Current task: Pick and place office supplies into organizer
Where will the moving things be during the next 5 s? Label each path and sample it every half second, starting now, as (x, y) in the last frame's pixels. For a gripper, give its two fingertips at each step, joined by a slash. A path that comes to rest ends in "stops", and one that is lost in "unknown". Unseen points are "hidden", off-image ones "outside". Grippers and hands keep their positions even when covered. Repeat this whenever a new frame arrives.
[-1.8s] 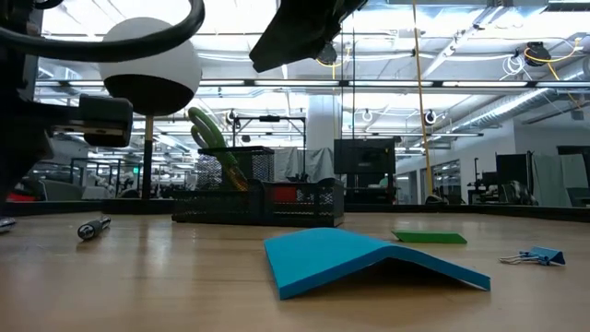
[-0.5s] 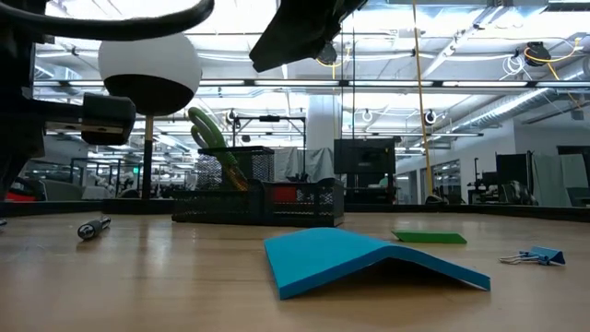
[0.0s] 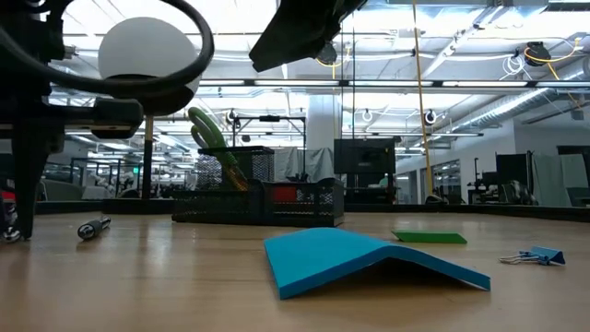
clear pen with black grip: (9, 223) (34, 176) (82, 107) (122, 70) (161, 33) (192, 16) (209, 33) (227, 57) (242, 88) (249, 103) (253, 116)
robot's left gripper: (16, 255)/(16, 256) (41, 209)/(41, 209) (108, 162)/(108, 162) (163, 36)/(163, 36) (189, 11)/(189, 11) outside (211, 4)/(211, 4) (231, 35)/(231, 35) (249, 59)/(249, 58) (258, 79)/(258, 78) (263, 94)/(263, 94)
robot's right gripper: (254, 58)/(257, 67) (253, 58)/(257, 67) (253, 57)/(256, 66) (251, 55)/(255, 64) (249, 53)/(253, 62) (244, 47)/(249, 58) stops

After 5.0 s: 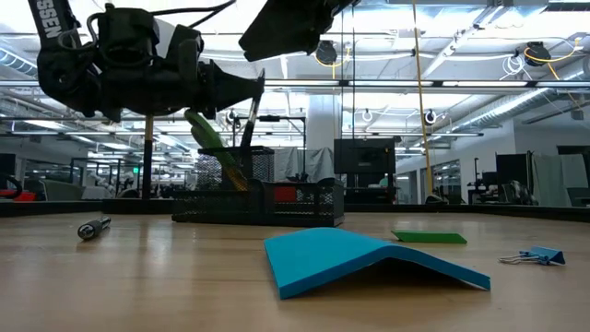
clear pen with black grip: (253, 116) (253, 116) (253, 133) (253, 155) (243, 160) stops
robot's left gripper: (263, 94)/(263, 94) (263, 98)/(263, 96) (263, 96)/(263, 94) (263, 96)/(263, 93) (263, 99)/(264, 91) (256, 70)/(255, 60) (230, 40)/(226, 31) (209, 38)/(200, 30) (186, 41)/(166, 36) (174, 52)/(152, 51) (158, 29)/(130, 23)
robot's right gripper: (243, 46)/(248, 57) (243, 46)/(248, 57) (243, 46)/(248, 57) (243, 46)/(248, 57) (243, 46)/(248, 57) (243, 46)/(248, 57) (243, 46)/(248, 56) (243, 46)/(248, 56) (243, 46)/(248, 56) (243, 46)/(248, 57) (219, 27)/(229, 44)

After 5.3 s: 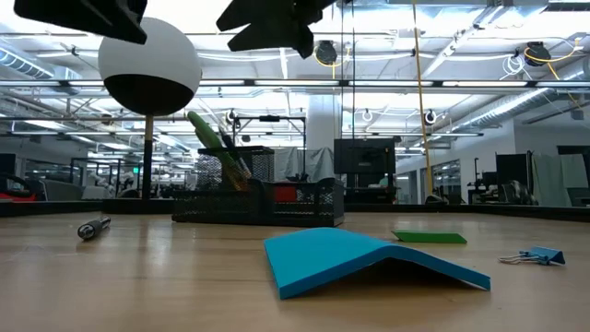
dark gray pen: (94, 228) (94, 228) (94, 228) (94, 228) (94, 228) (94, 228) (94, 228) (94, 228) (96, 229) (102, 219) (107, 162)
robot's left gripper: (143, 51)/(112, 47) (136, 101)/(95, 104) (116, 162)/(66, 172) (133, 192)/(83, 206) (145, 191)/(95, 203) (140, 200)/(88, 211) (127, 262)/(75, 274) (97, 262)/(87, 263) (95, 261)/(93, 262) (109, 235)/(109, 235) (116, 179)/(116, 179)

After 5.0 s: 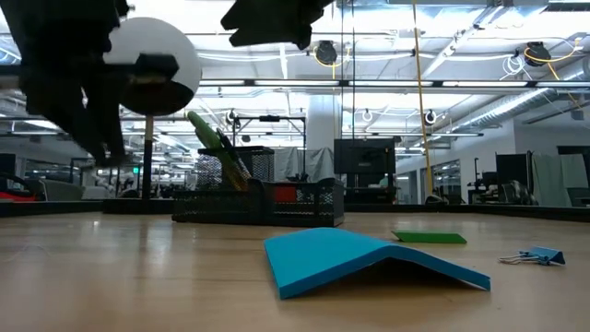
dark gray pen: (107, 162) (119, 100) (139, 39) (161, 3) (180, 2) (195, 0) (225, 11) (231, 16) (230, 7) (234, 4) (271, 0)
robot's left gripper: (116, 179)/(116, 179) (131, 107)/(131, 107) (159, 24)/(159, 24) outside outside outside (242, 8)/(242, 8) (255, 7)/(255, 7) (255, 9)/(254, 6) (253, 19)/(251, 11) outside
robot's right gripper: (225, 27)/(233, 42) (230, 22)/(237, 37) (230, 22)/(236, 36) (235, 12)/(238, 14) (245, 18)/(245, 9) (231, 33)/(227, 6) (223, 41)/(215, 10) (224, 39)/(216, 11) (222, 22)/(221, 18) (221, 19)/(221, 15) outside

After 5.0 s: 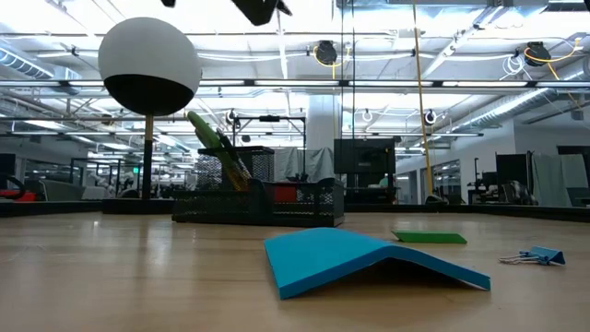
dark gray pen: (271, 0) (280, 3) (281, 17) (274, 61) (259, 79) (253, 96) (253, 138) (255, 155) (256, 164) (258, 173) (258, 173)
robot's right gripper: outside outside outside (263, 43)/(263, 45) (252, 60)/(253, 61) (242, 83)/(243, 84) (243, 86)/(245, 88) (242, 90)/(245, 93) (214, 117)/(216, 118) (222, 132)/(225, 132) (223, 130)/(226, 130)

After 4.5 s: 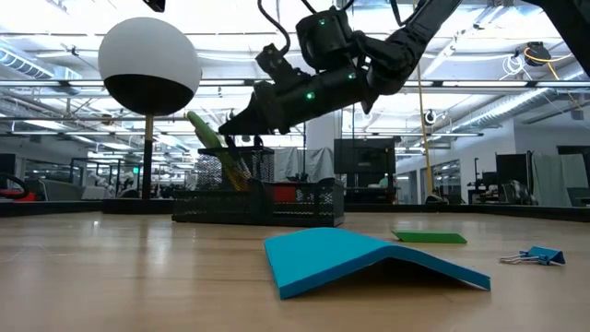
robot's right gripper: (222, 132)/(225, 132) (223, 130)/(226, 130) (223, 122)/(228, 123) (229, 132)/(238, 132) (226, 131)/(234, 132) (223, 130)/(231, 130) (224, 130)/(231, 131) (224, 131)/(231, 132) (226, 143)/(233, 143) (226, 142)/(232, 142) (228, 140)/(228, 140)

